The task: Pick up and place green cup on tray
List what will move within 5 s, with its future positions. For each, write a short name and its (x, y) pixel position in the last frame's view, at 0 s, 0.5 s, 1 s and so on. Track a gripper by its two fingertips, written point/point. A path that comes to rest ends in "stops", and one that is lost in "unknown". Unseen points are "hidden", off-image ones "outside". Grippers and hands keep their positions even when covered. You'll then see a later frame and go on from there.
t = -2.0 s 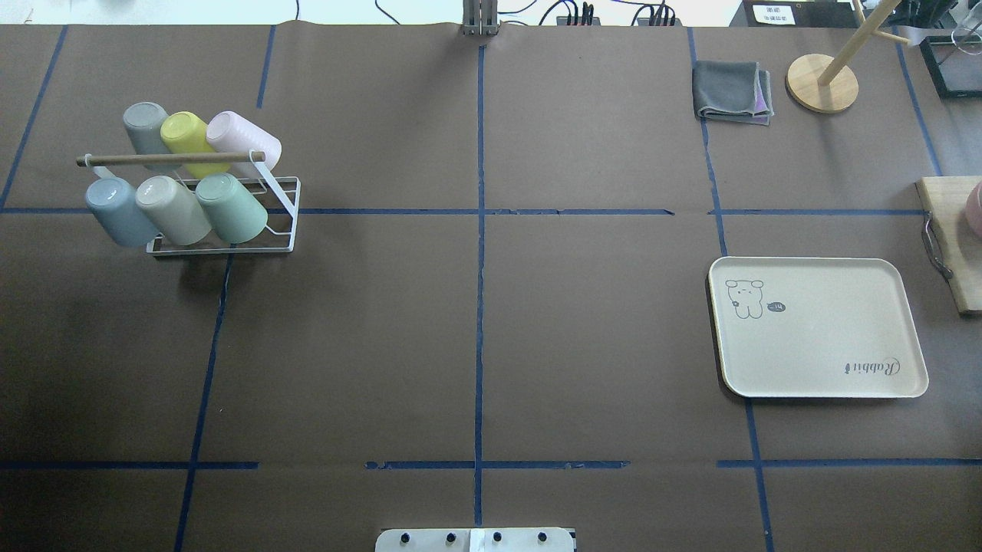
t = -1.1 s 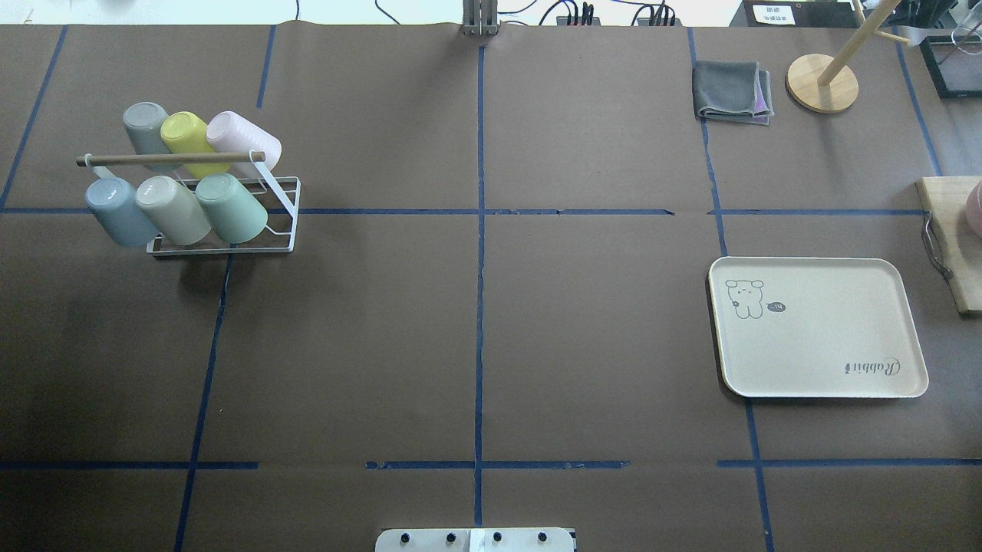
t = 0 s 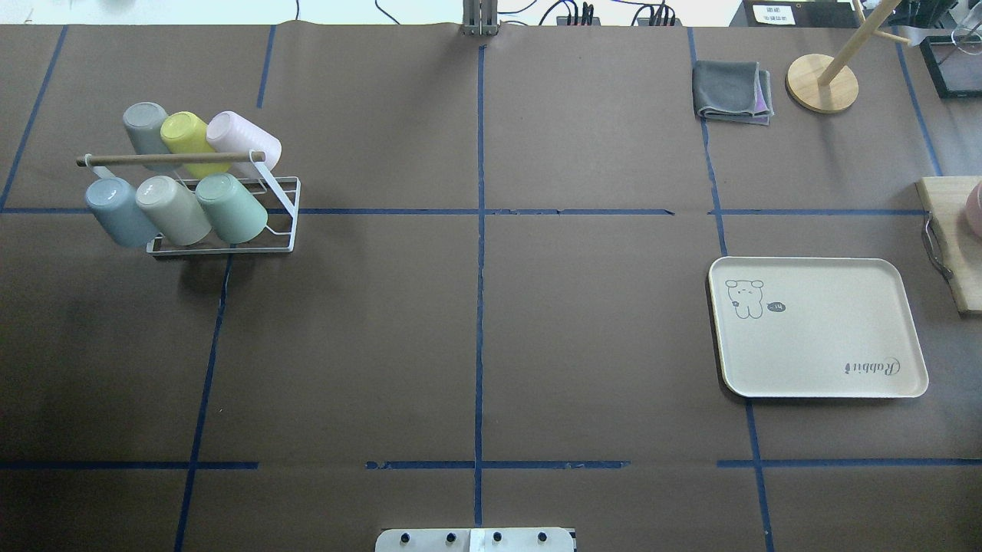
robot's right gripper: outside outside (962, 237)/outside (927, 275)/(980, 279) (908, 303)/(962, 306) (902, 317)/(956, 318) (894, 325)/(947, 329) (893, 330)/(946, 334) (890, 329)/(942, 333) (891, 330)/(937, 334) (896, 332)/(932, 335)

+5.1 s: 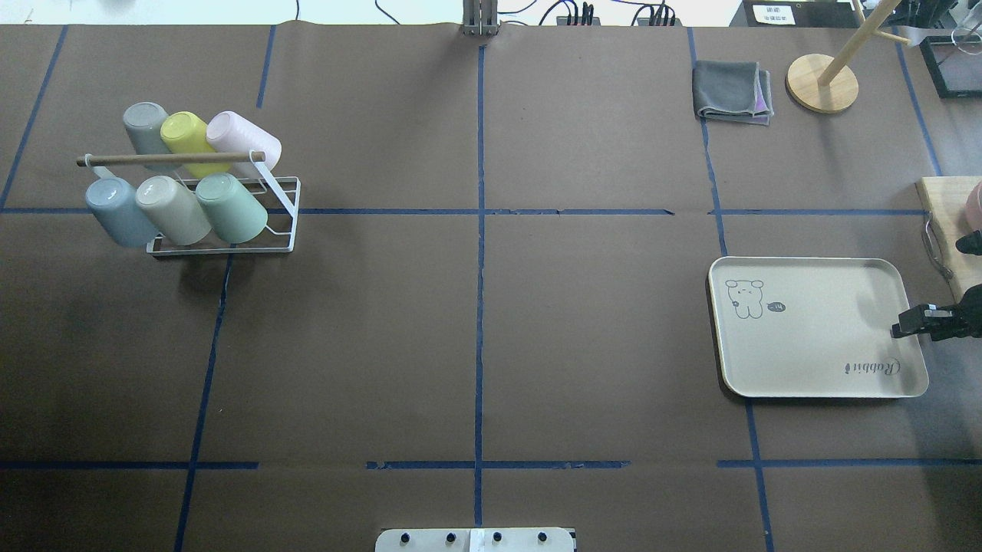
cream rabbit tray: (818, 327) (821, 327) (820, 325) (810, 318) (796, 295) (719, 235) (615, 252) (546, 276) (510, 302) (483, 321) (481, 324)
robot's right gripper: (896, 332)/(932, 335) (903, 334)/(922, 335) (910, 333)/(914, 333) (907, 323)/(910, 323) (899, 302)/(901, 303) (819, 249)/(822, 249) (720, 260)/(723, 261) (628, 292)/(631, 292) (591, 318)/(595, 318) (582, 325)/(585, 325) (568, 322)/(592, 324)

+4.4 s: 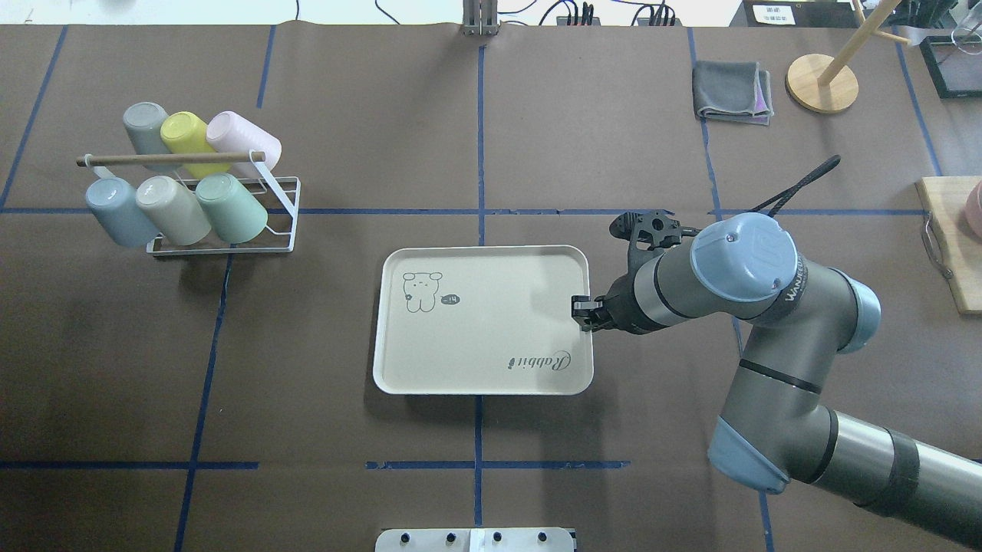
robot's left gripper: outside outside outside outside outside outside/(24, 147) (35, 78)/(80, 154) (90, 85)/(89, 168) (177, 128)/(130, 190) (236, 177)/(179, 223) (259, 190)/(202, 227)
robot's right gripper: (585, 324)/(588, 324) (578, 325)/(583, 326) (563, 288)/(613, 296) (617, 221)/(677, 236) (696, 170)/(762, 178) (771, 149)/(839, 151) (845, 152)/(914, 151) (886, 156)/(954, 155) (892, 163)/(960, 162) stops

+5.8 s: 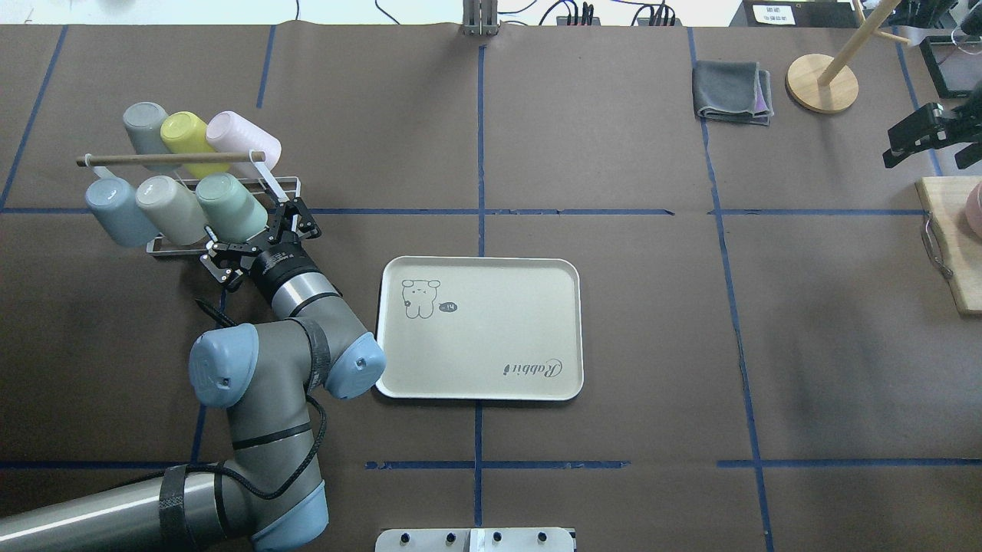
green cup: (232, 207) (232, 207) (232, 207) (229, 203) (226, 196) (221, 187) (210, 183) (207, 182) (209, 187) stops
robot's left gripper: (266, 192)/(211, 225) (256, 183)/(202, 216) (253, 182)/(200, 215) (245, 176)/(198, 206) (238, 173)/(201, 197) (236, 164)/(198, 188) (222, 160)/(184, 185) (223, 159)/(184, 184) (226, 166)/(187, 191) stops

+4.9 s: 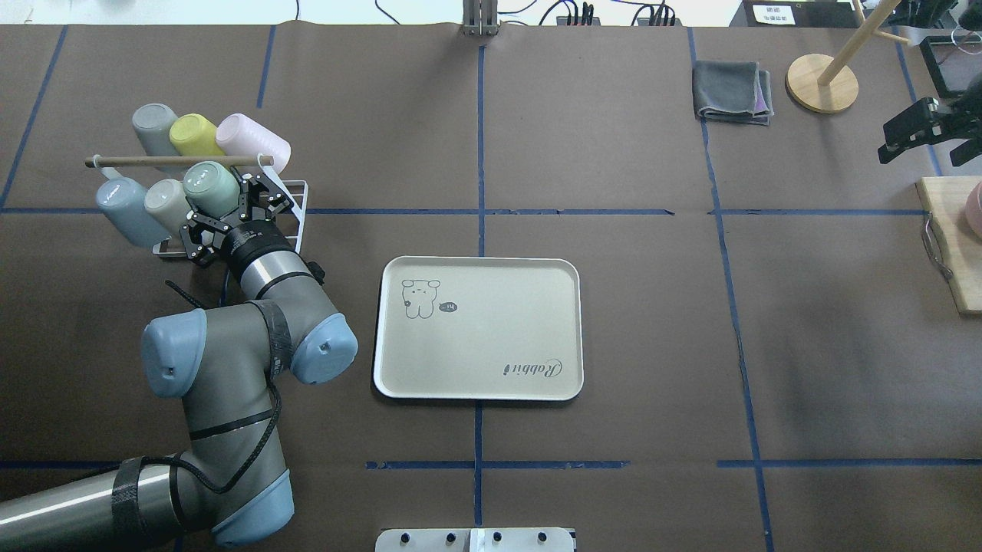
green cup: (215, 192) (210, 183) (191, 161) (158, 125) (182, 158) (275, 213) (364, 250) (409, 275) (442, 290) (459, 292) (475, 293)
robot's left gripper: (231, 169)/(193, 194) (228, 159)/(189, 185) (215, 139)/(175, 168) (175, 85)/(137, 124) (178, 125)/(170, 179) (269, 197)/(285, 249) (380, 233)/(410, 276) (420, 258)/(450, 294) (439, 281)/(468, 312) (456, 281)/(485, 310) (469, 280)/(498, 309)

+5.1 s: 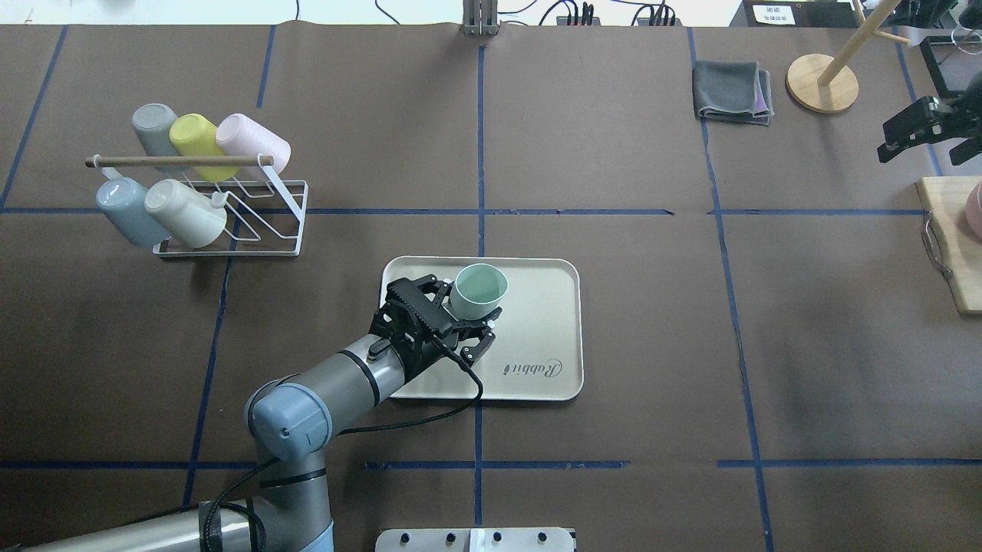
robot's left gripper: (471, 280)/(500, 309) (476, 280)/(507, 310) (475, 280)/(508, 312) (470, 279)/(509, 315) (467, 275)/(509, 315) (474, 253)/(520, 294) (463, 200)/(514, 243) (363, 120)/(413, 159) (155, 56)/(204, 80) outside outside
robot's right gripper: (882, 157)/(949, 159) (883, 157)/(950, 159) (883, 158)/(950, 160) (883, 158)/(950, 160) (883, 158)/(950, 160) (883, 158)/(950, 160) (882, 157)/(949, 159) (880, 152)/(947, 154) (876, 147)/(942, 148) (881, 145)/(948, 146) (920, 137)/outside

